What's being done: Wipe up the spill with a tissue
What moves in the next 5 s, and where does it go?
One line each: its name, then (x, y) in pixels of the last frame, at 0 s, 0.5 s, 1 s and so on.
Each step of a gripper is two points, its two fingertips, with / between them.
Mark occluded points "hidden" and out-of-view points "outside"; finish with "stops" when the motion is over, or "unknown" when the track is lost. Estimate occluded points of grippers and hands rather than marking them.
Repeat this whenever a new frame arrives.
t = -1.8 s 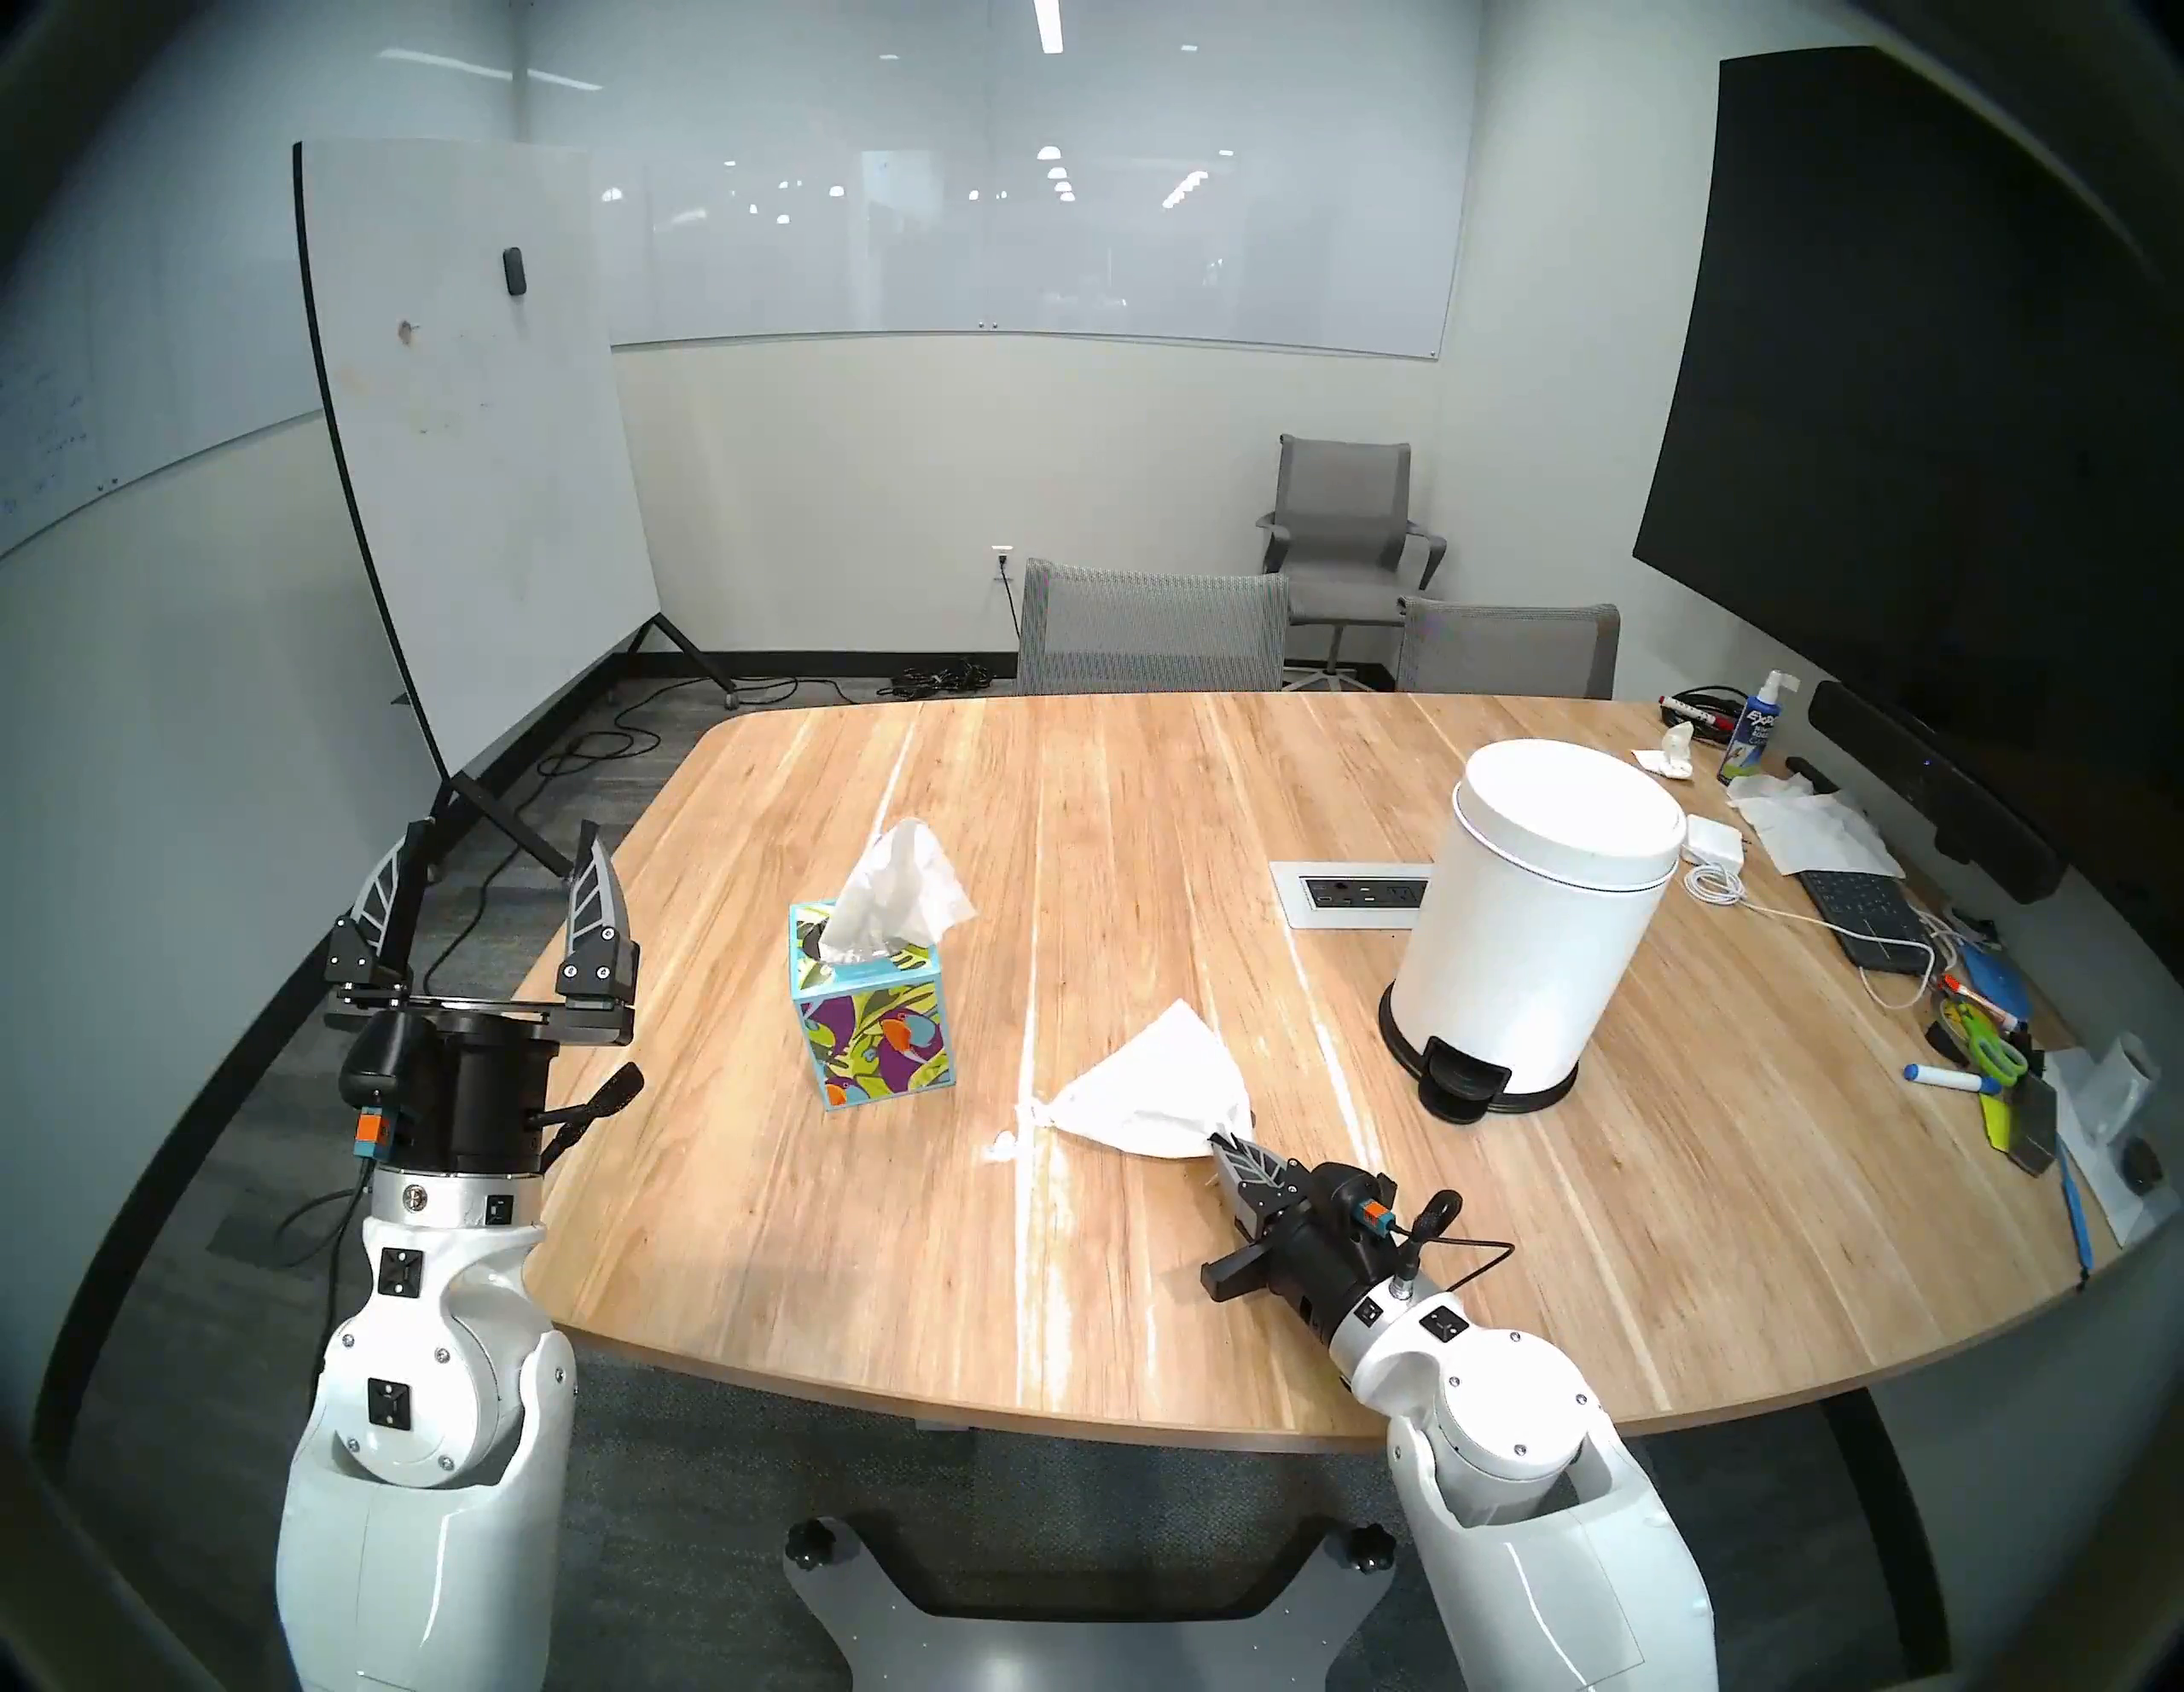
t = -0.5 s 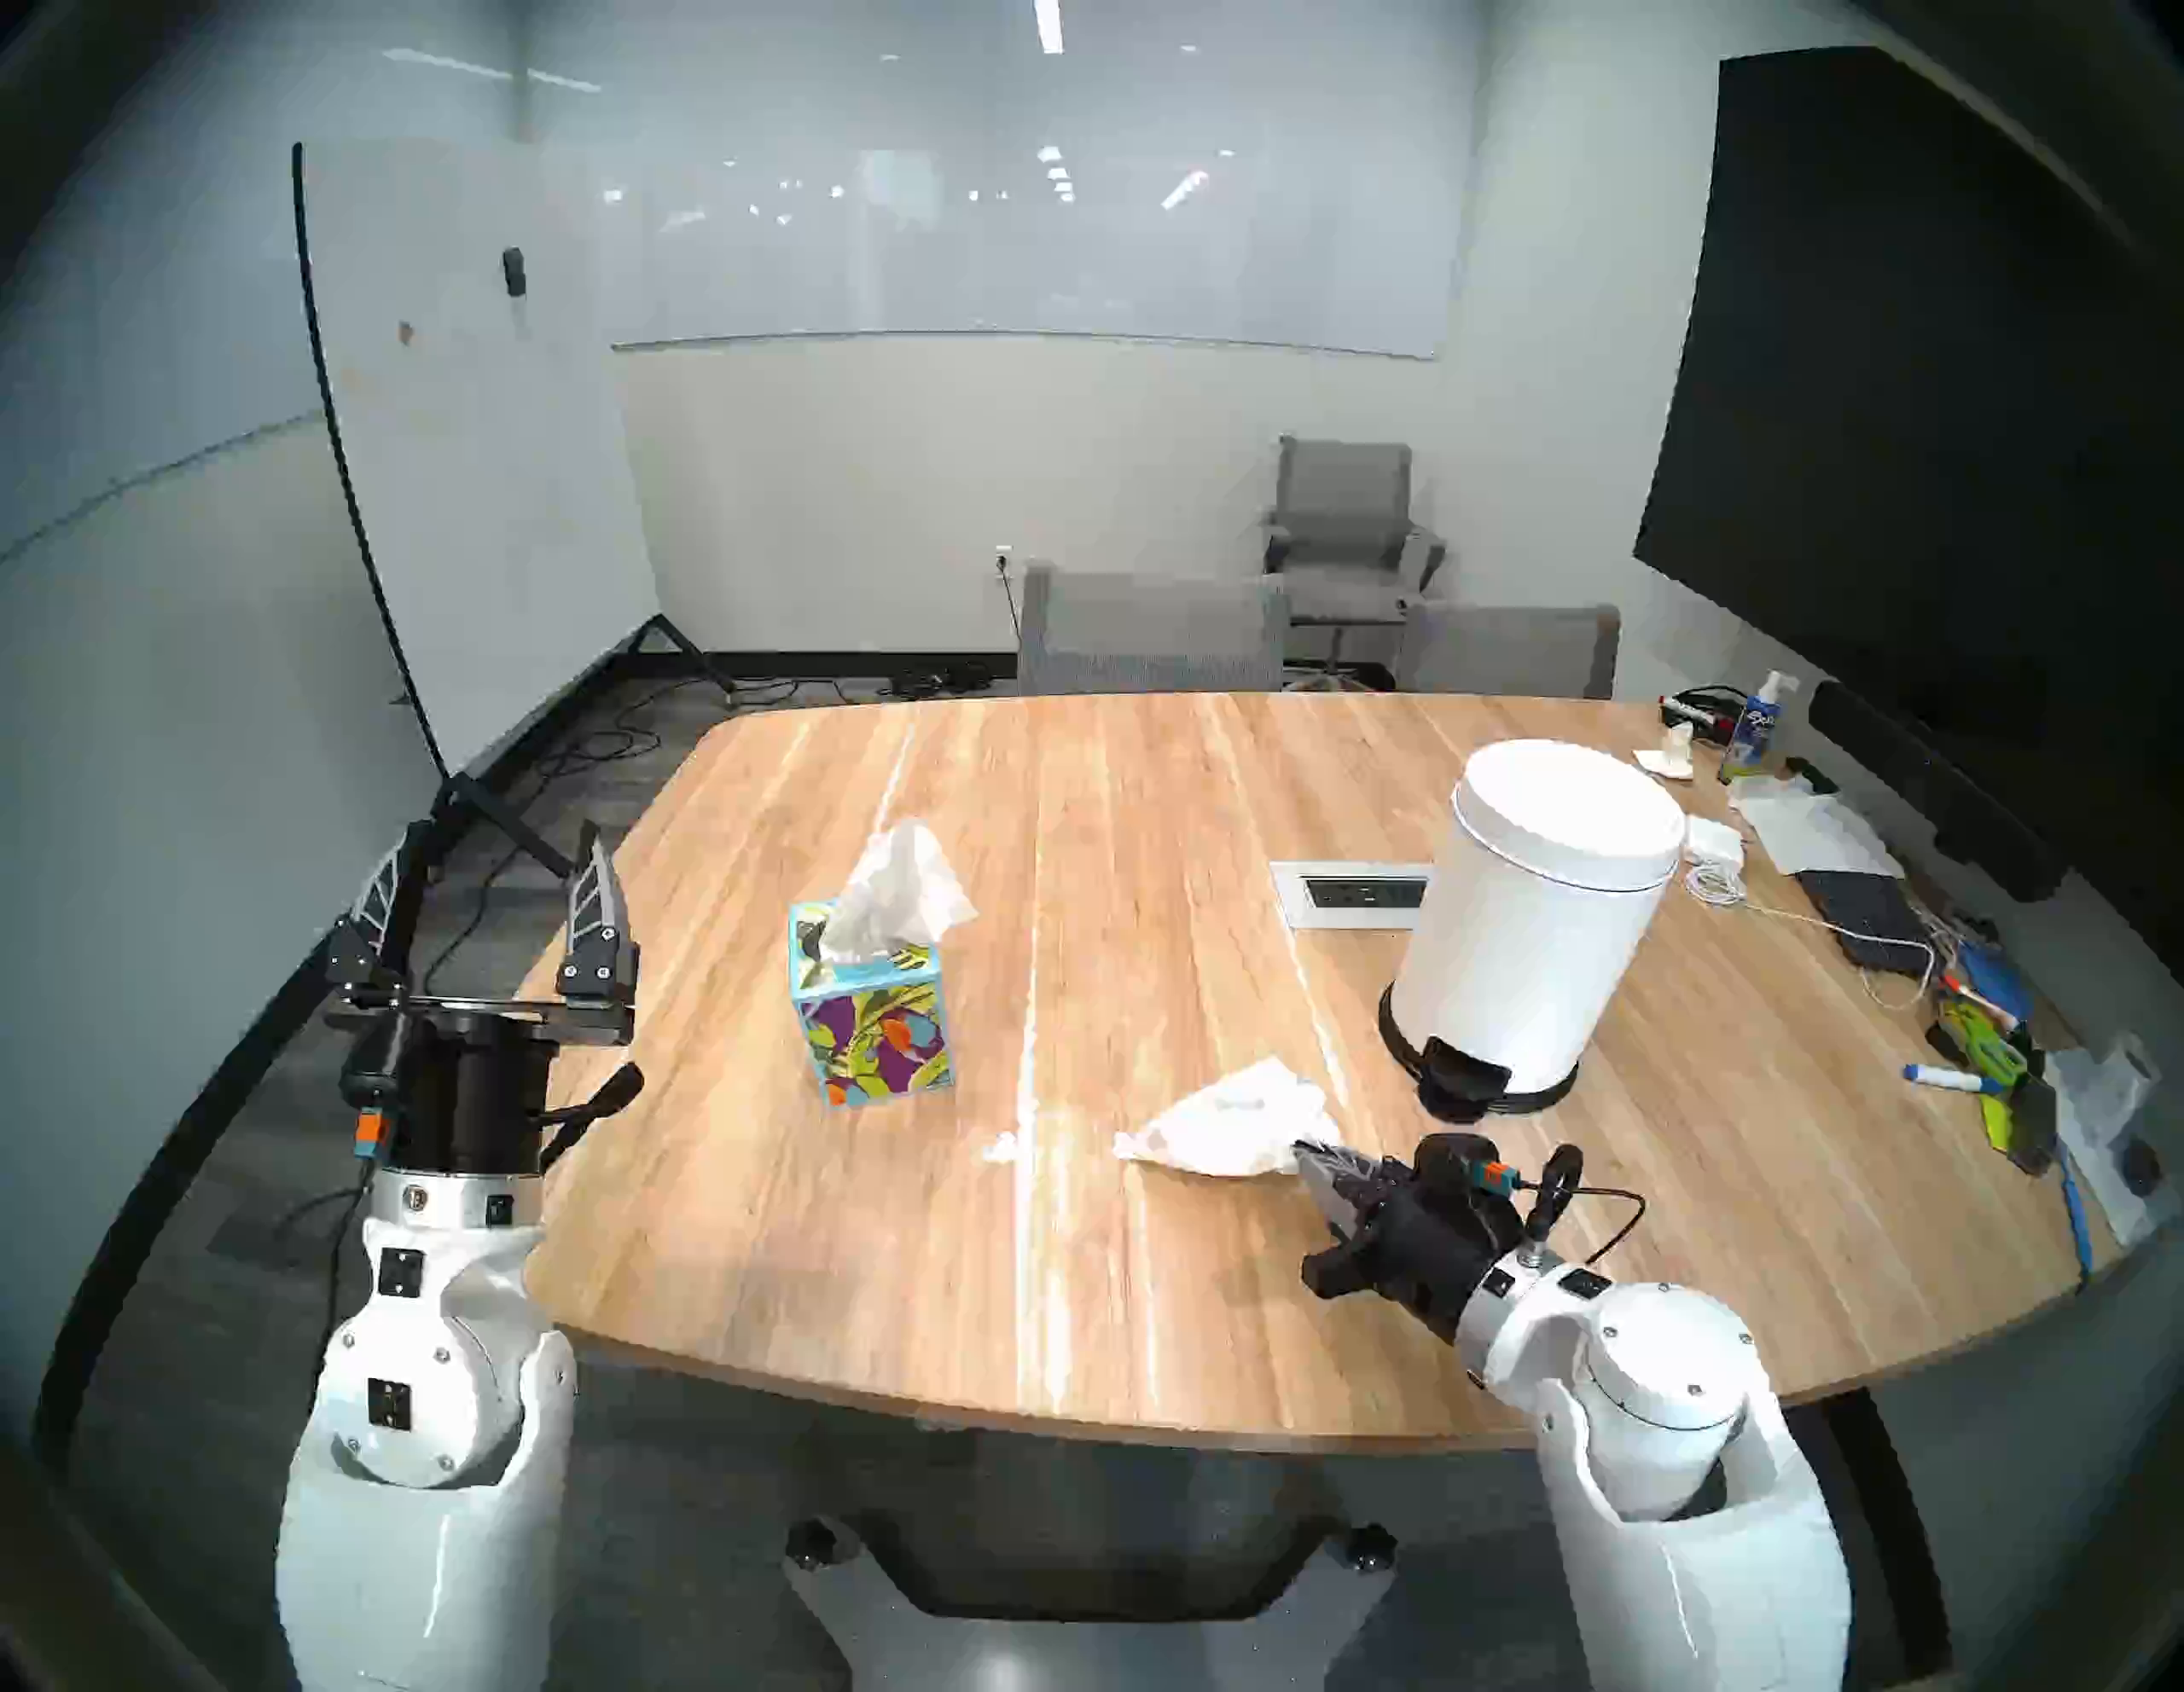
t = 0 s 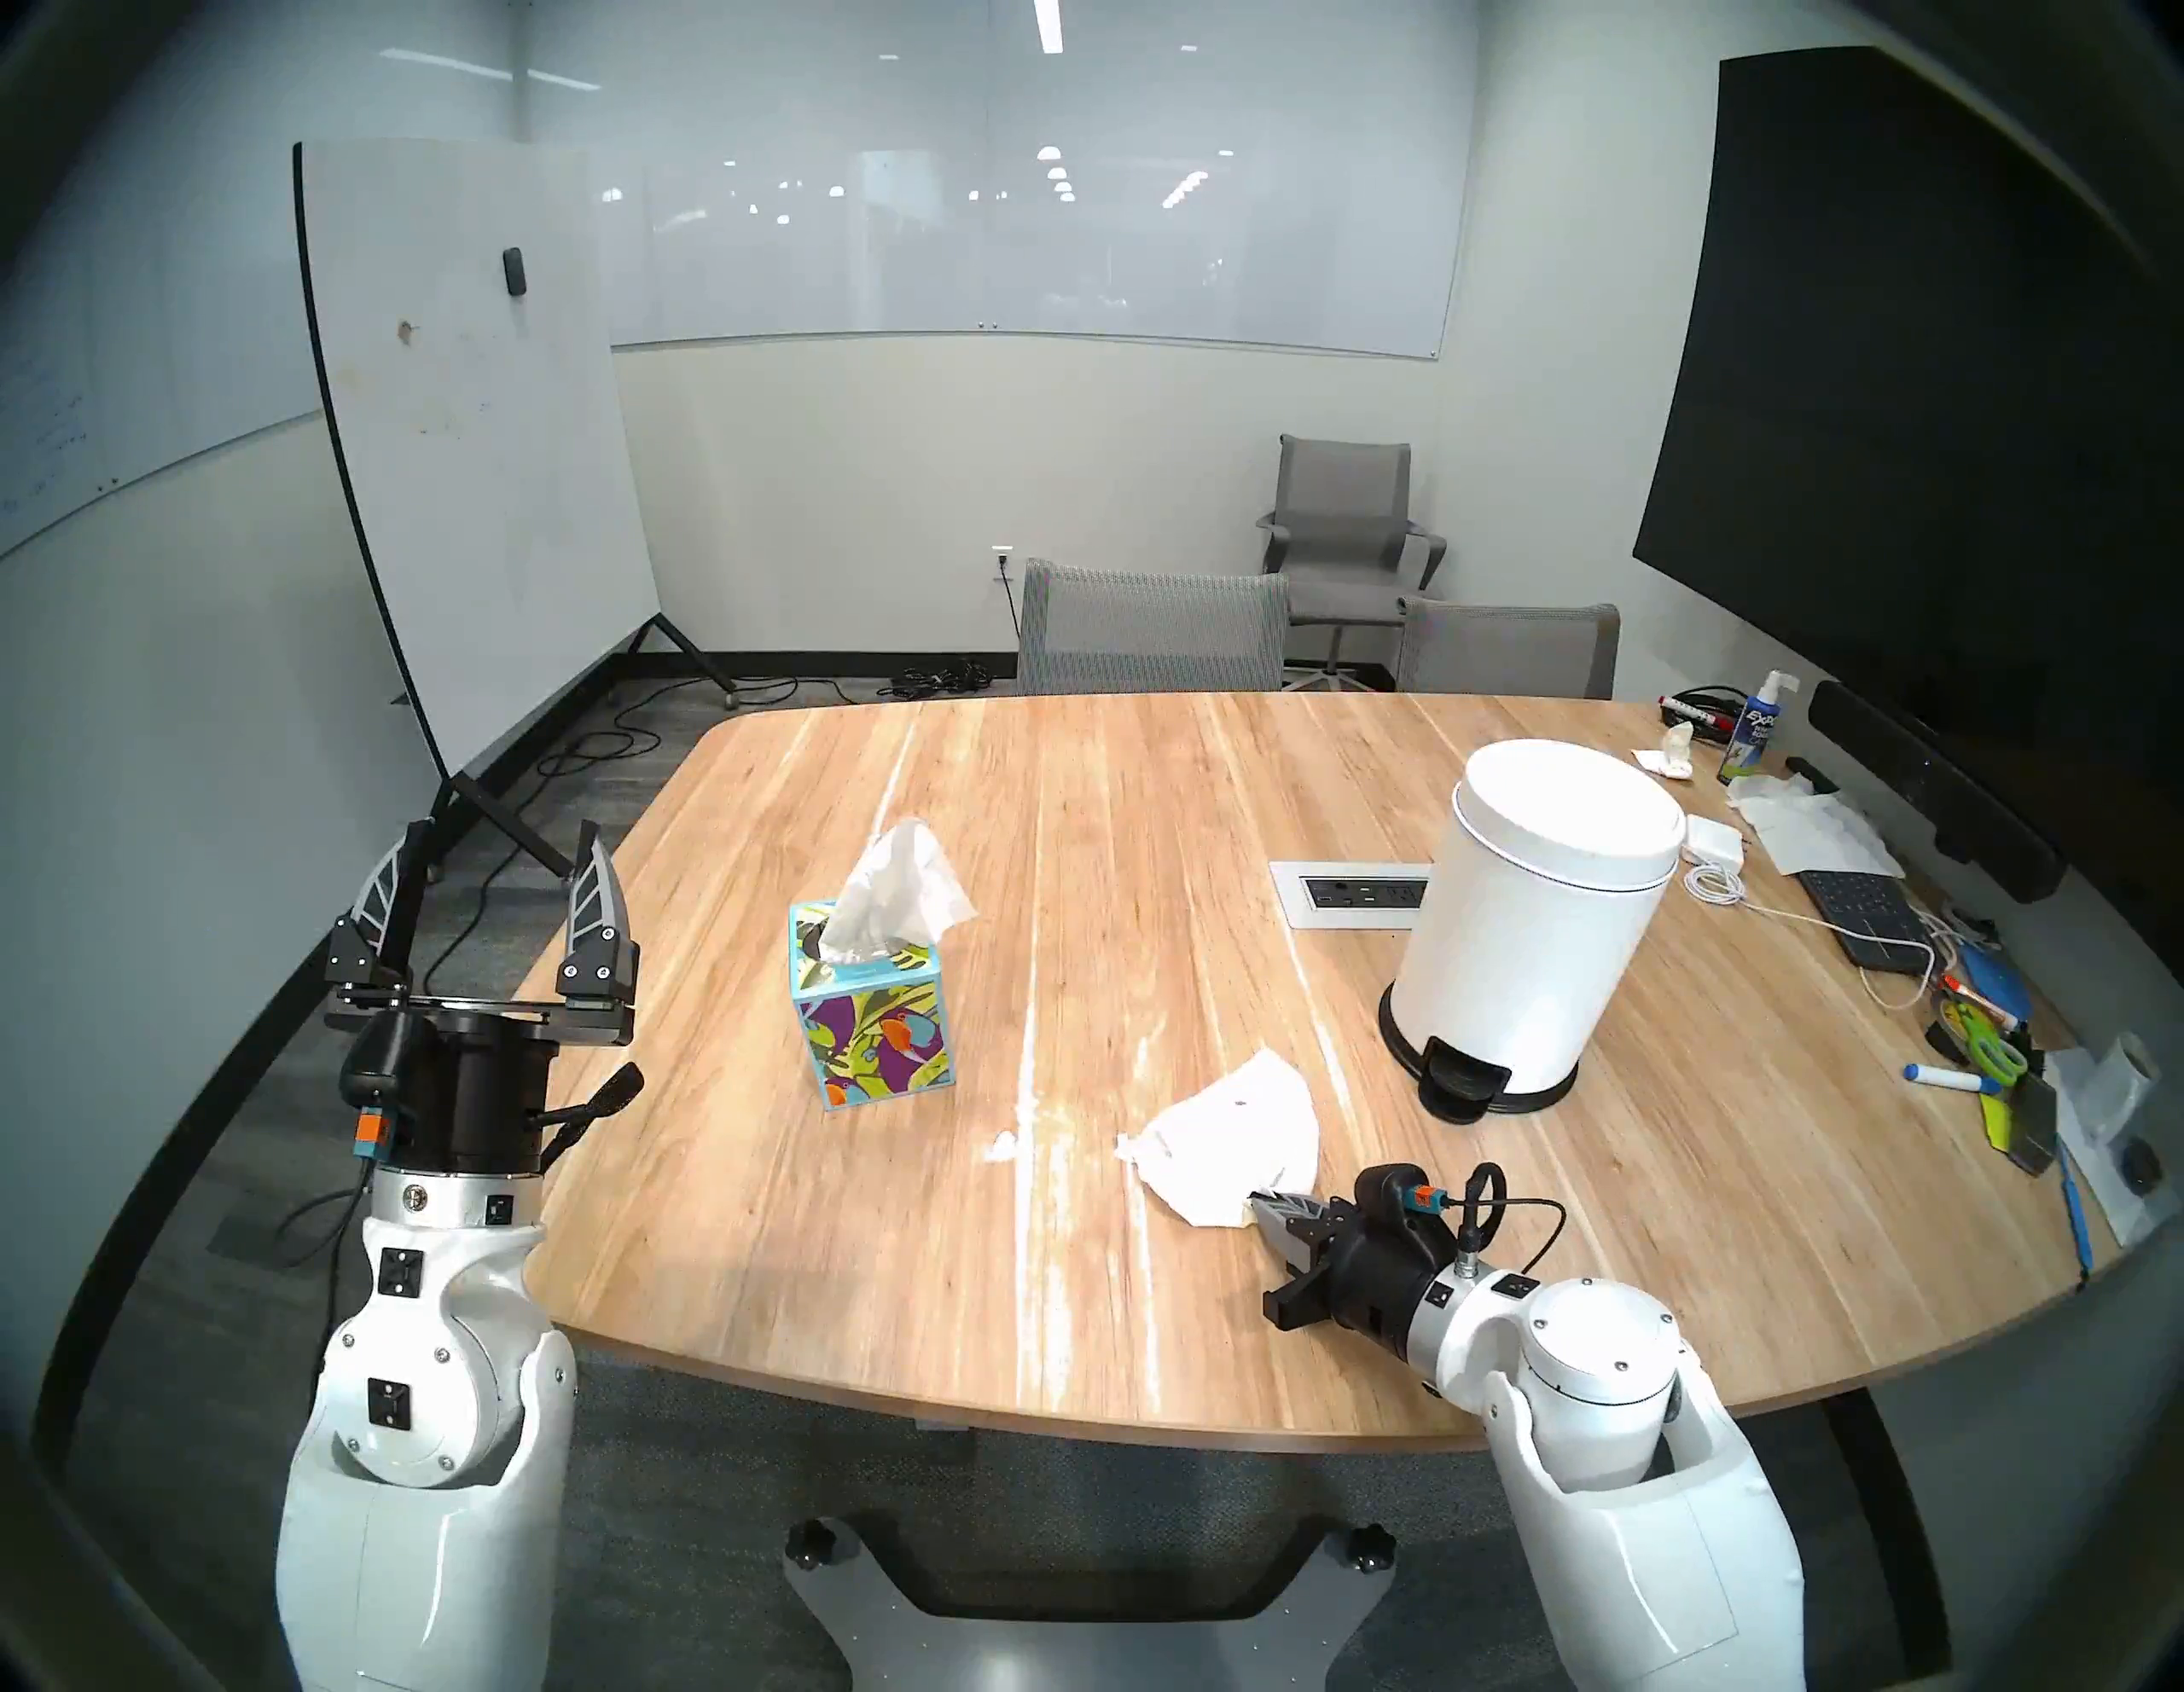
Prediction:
white tissue: (1228, 1143) (1215, 1122) (1212, 1114) (1209, 1107) (1211, 1095) (1209, 1088) (1214, 1087) (1214, 1084) (1207, 1077) (1214, 1075) (1229, 1075)
robot's right gripper: (1254, 1197)/(1252, 1198) (1240, 1161)/(1238, 1163) (1238, 1141)/(1236, 1142) (1233, 1133)/(1231, 1134) (1245, 1115)/(1242, 1116) (1228, 1111)/(1225, 1112) (1231, 1112)/(1228, 1113) (1256, 1117)/(1254, 1119) (1229, 1101)/(1226, 1102) (1217, 1091)/(1215, 1093) (1264, 1101)/(1262, 1103)

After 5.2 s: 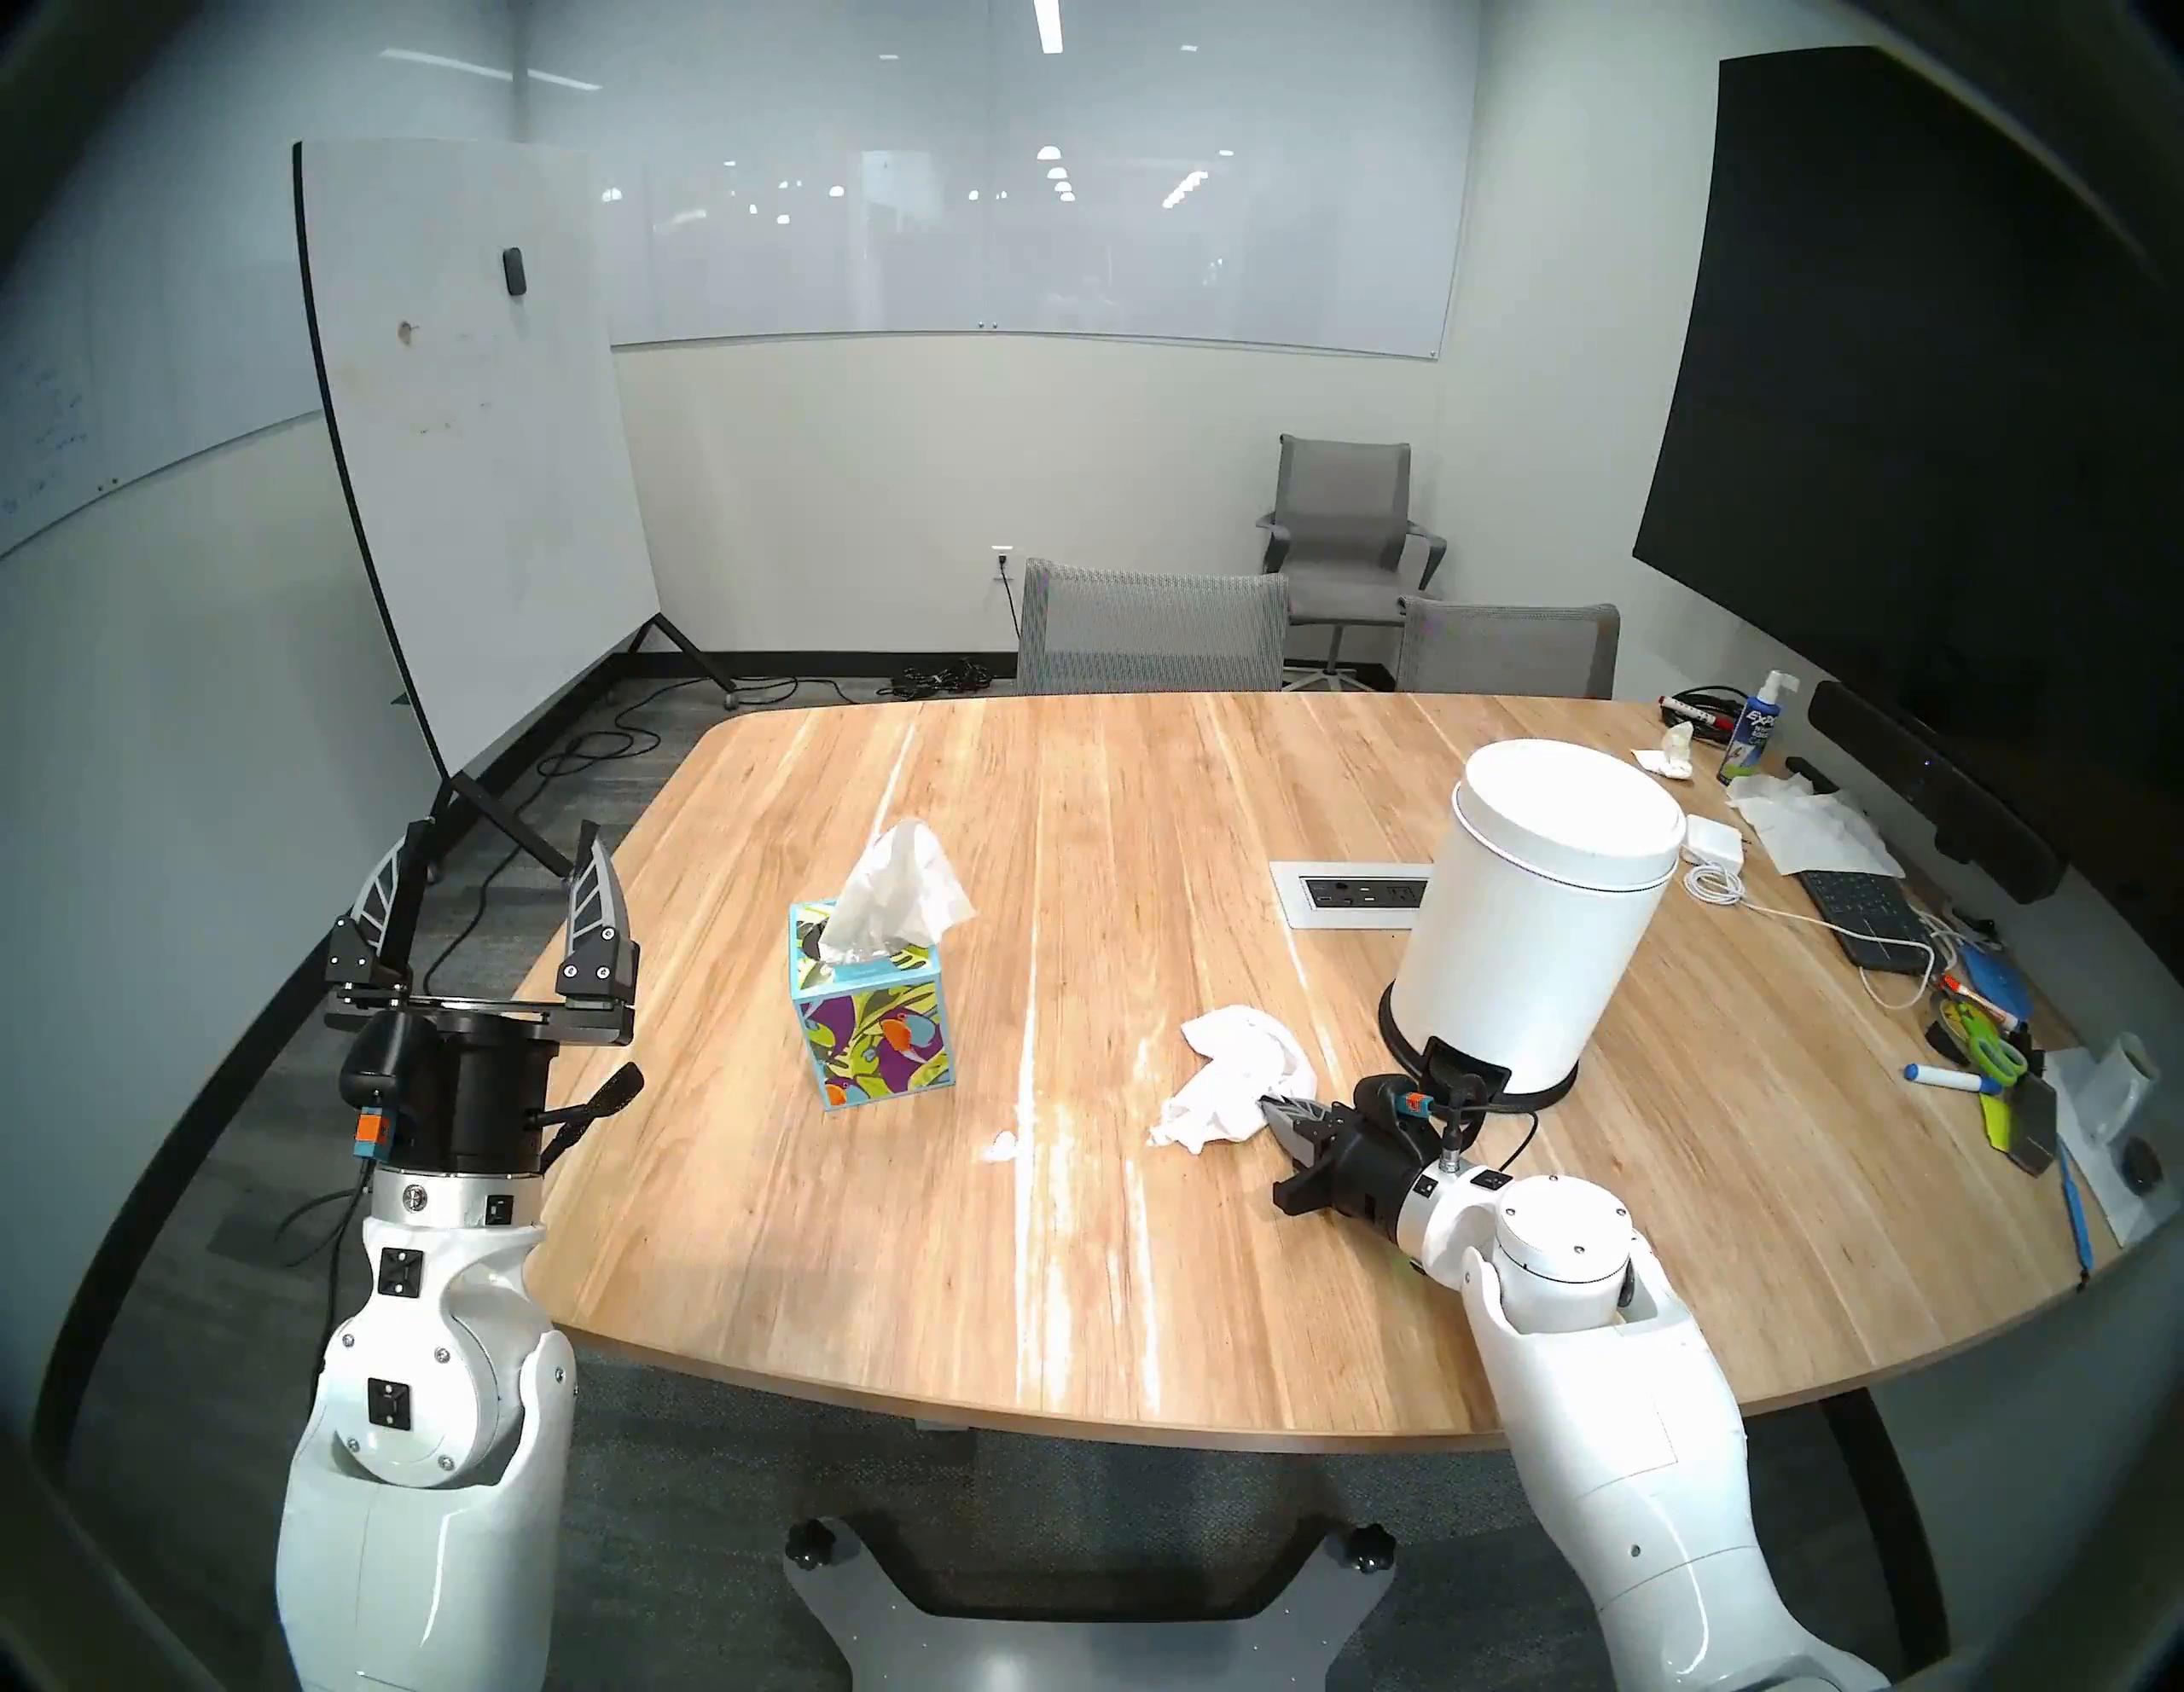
white tissue: (1235, 1075) (1212, 1064) (1192, 1049) (1191, 1042) (1208, 1056) (1214, 1064) (1204, 1068) (1211, 1087) (1225, 1100) stops
robot's right gripper: (1264, 1103)/(1261, 1104) (1217, 1081)/(1215, 1082) (1201, 1054)/(1198, 1055) (1204, 1015)/(1201, 1017) (1220, 1038)/(1217, 1040) (1223, 1102)/(1221, 1103) (1196, 1100)/(1194, 1101) (1206, 1146)/(1203, 1147) (1249, 1165)/(1247, 1167) (1229, 1148)/(1227, 1150) (1250, 1162)/(1248, 1163)

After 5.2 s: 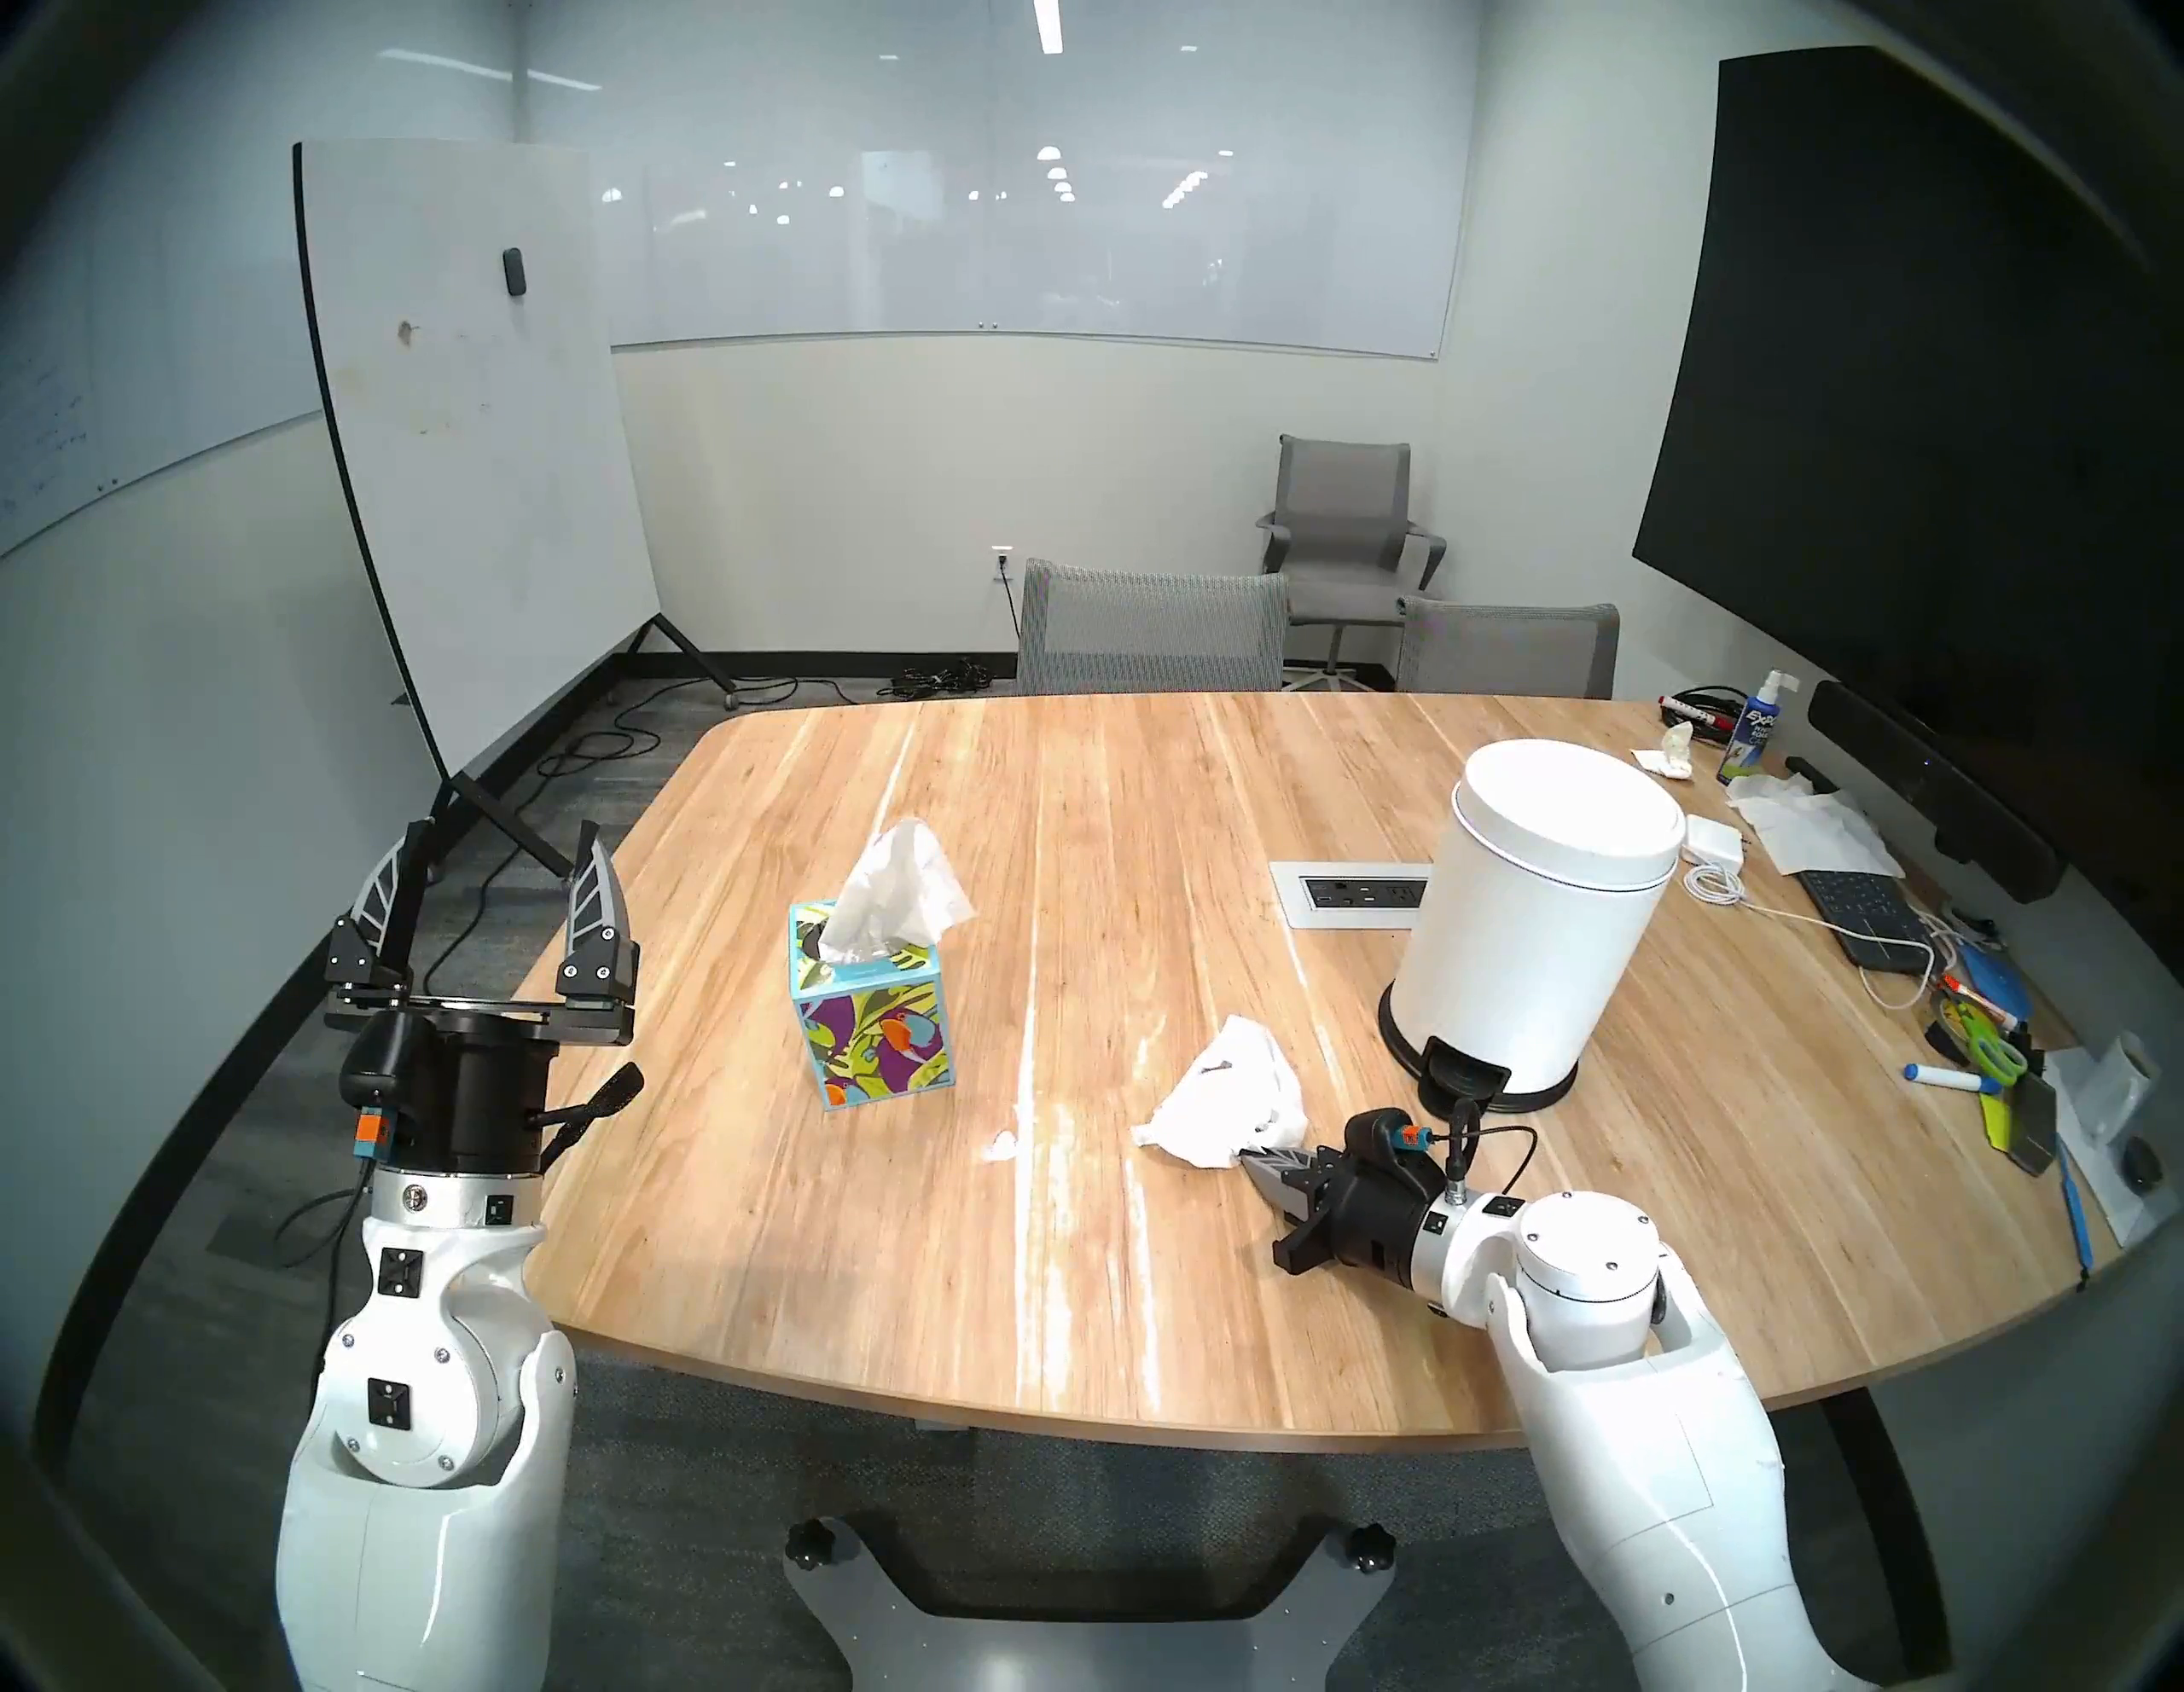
white tissue: (1225, 1098) (1205, 1078) (1187, 1068) (1174, 1081) (1235, 1109) (1232, 1116) (1218, 1096) (1196, 1075) (1194, 1068) (1194, 1077) (1198, 1104)
robot's right gripper: (1245, 1157)/(1243, 1159) (1213, 1118)/(1210, 1119) (1188, 1099)/(1186, 1101) (1174, 1120)/(1171, 1122) (1293, 1150)/(1291, 1152) (1255, 1180)/(1253, 1182) (1246, 1126)/(1243, 1128) (1214, 1087)/(1212, 1089) (1216, 1078)/(1214, 1080) (1217, 1106)/(1215, 1108) (1213, 1111)/(1211, 1114)

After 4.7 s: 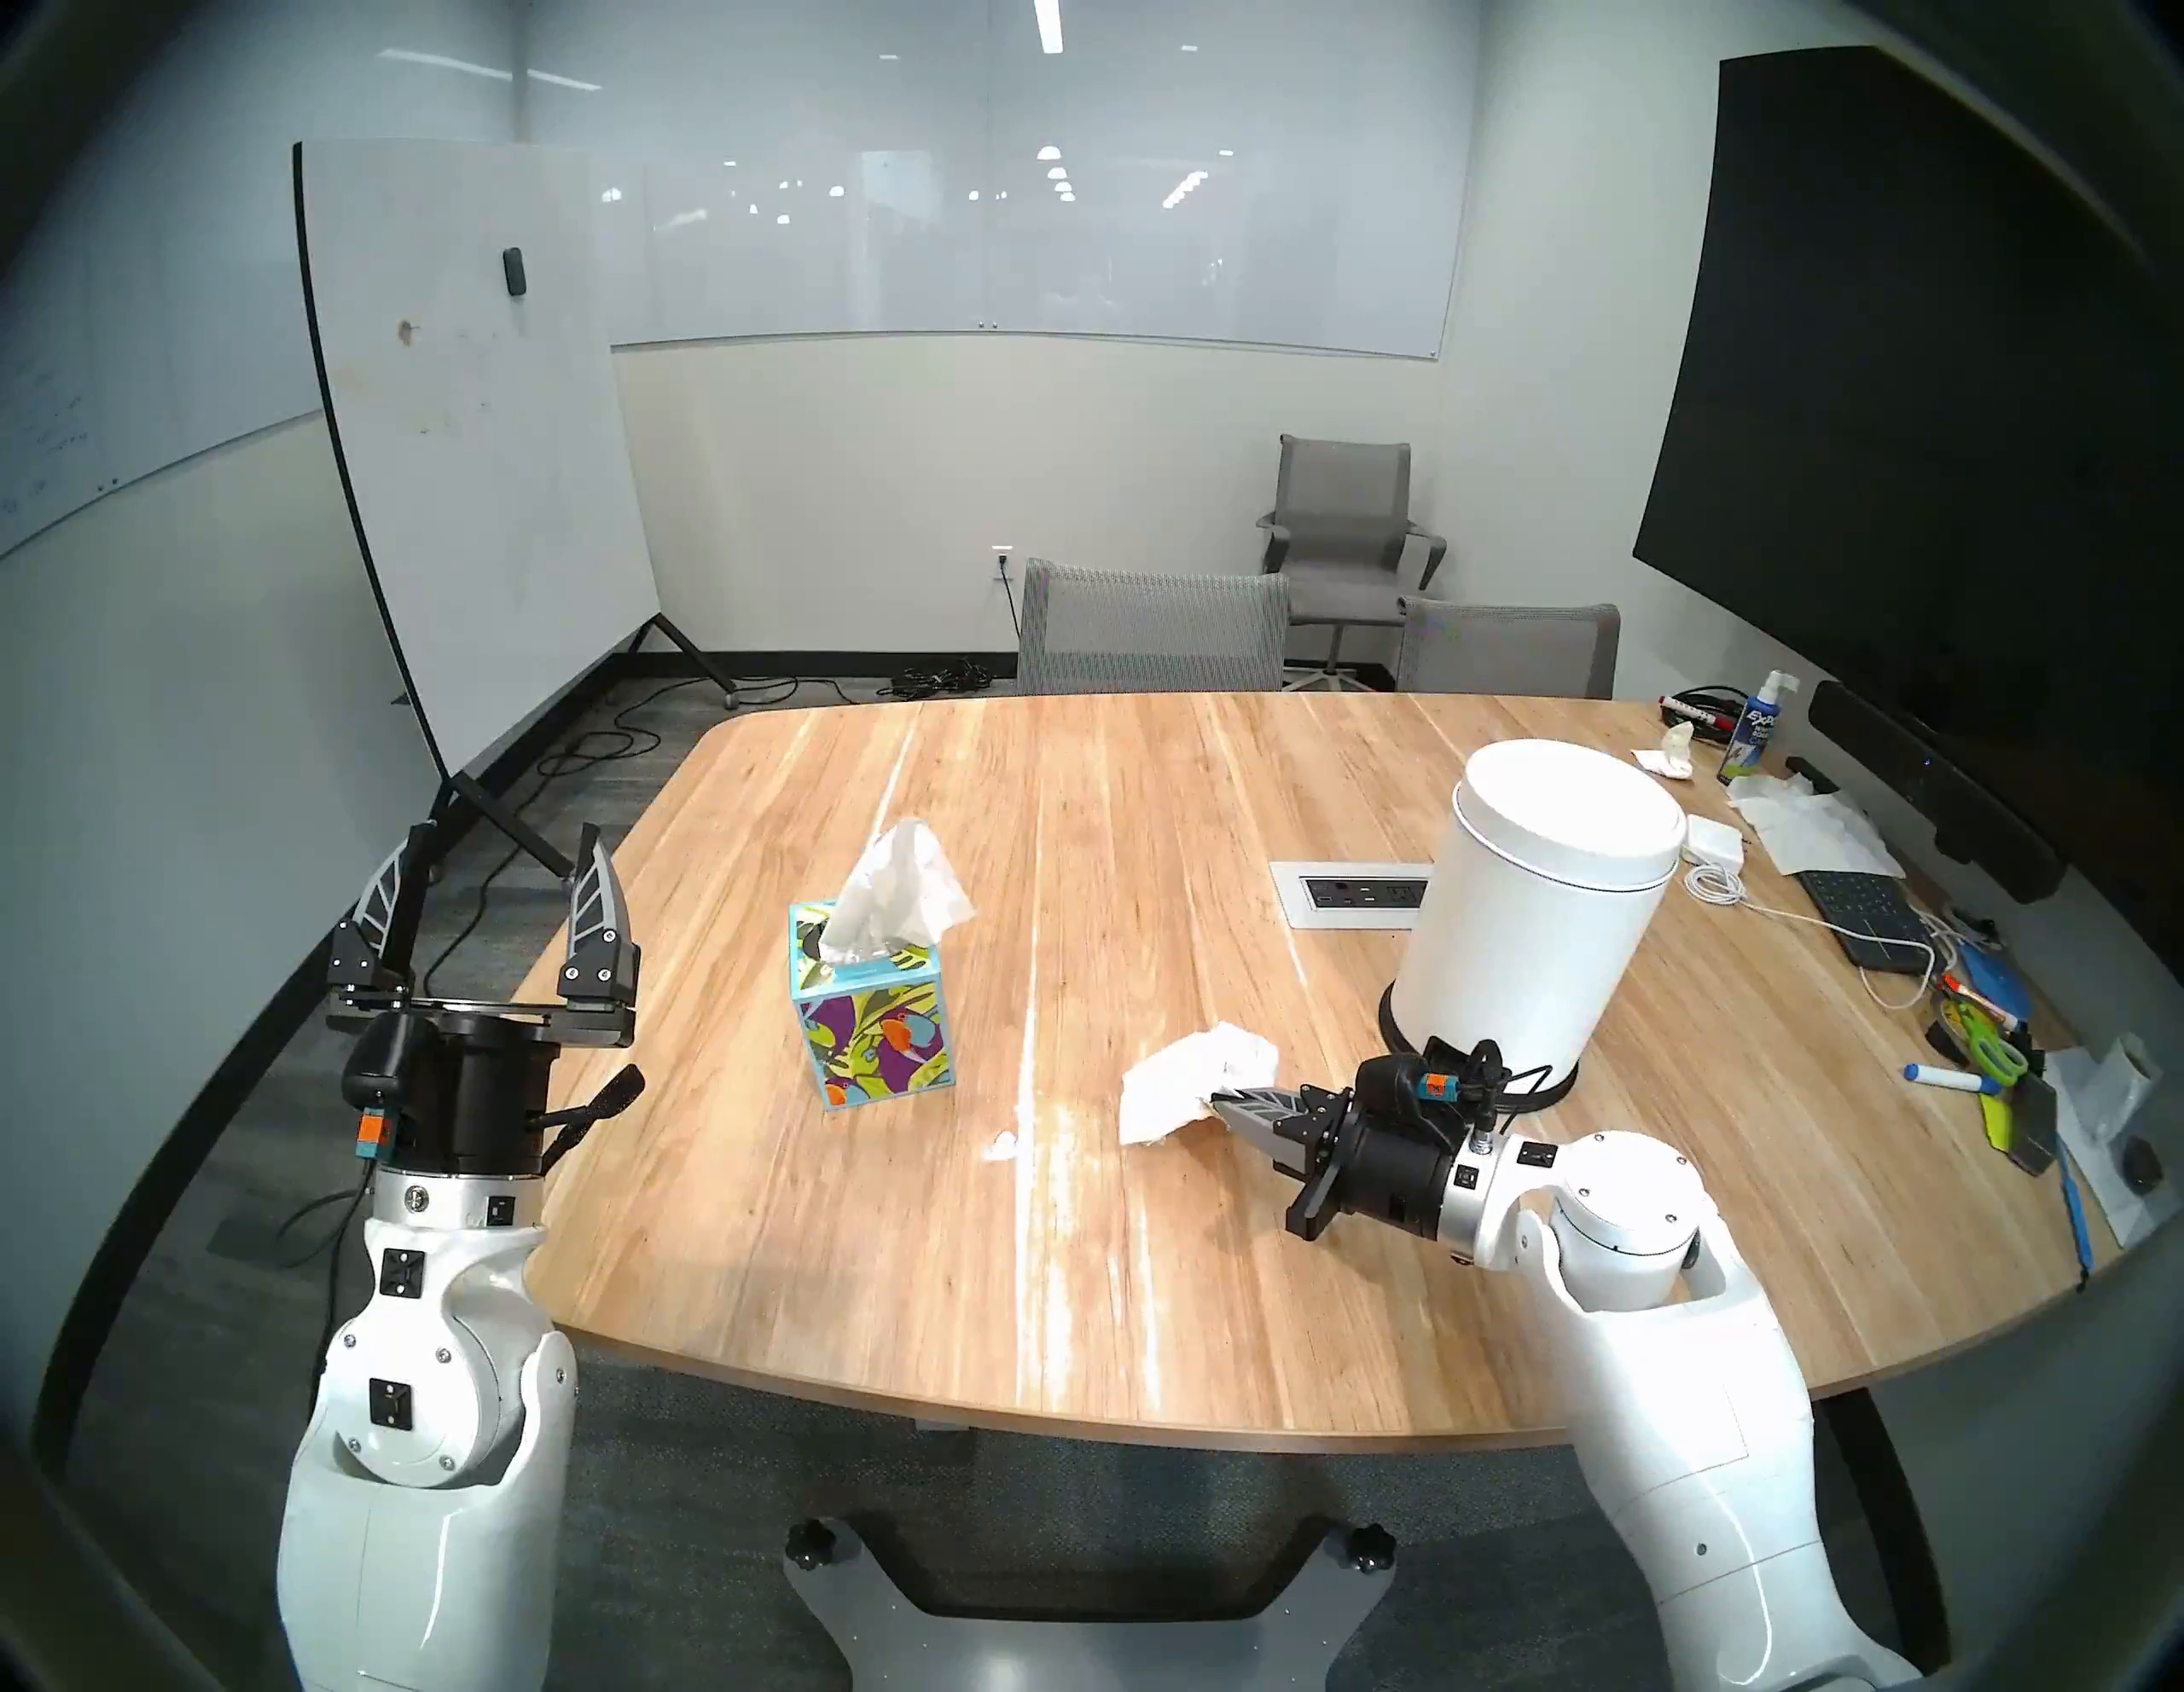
white tissue: (1194, 1081) (1201, 1119) (1213, 1126) (1217, 1129) (1215, 1129) (1218, 1148) stops
robot's right gripper: (1216, 1099)/(1213, 1101) (1228, 1138)/(1226, 1141) (1255, 1159)/(1253, 1161) (1218, 1139)/(1216, 1142) (1223, 1096)/(1221, 1098) (1282, 1017)/(1213, 1066) (1302, 1012)/(1225, 1066) (1437, 1035)/(1343, 1063) (1398, 1077)/(1305, 1118) (1370, 1074)/(1278, 1123) (1368, 1061)/(1273, 1108)

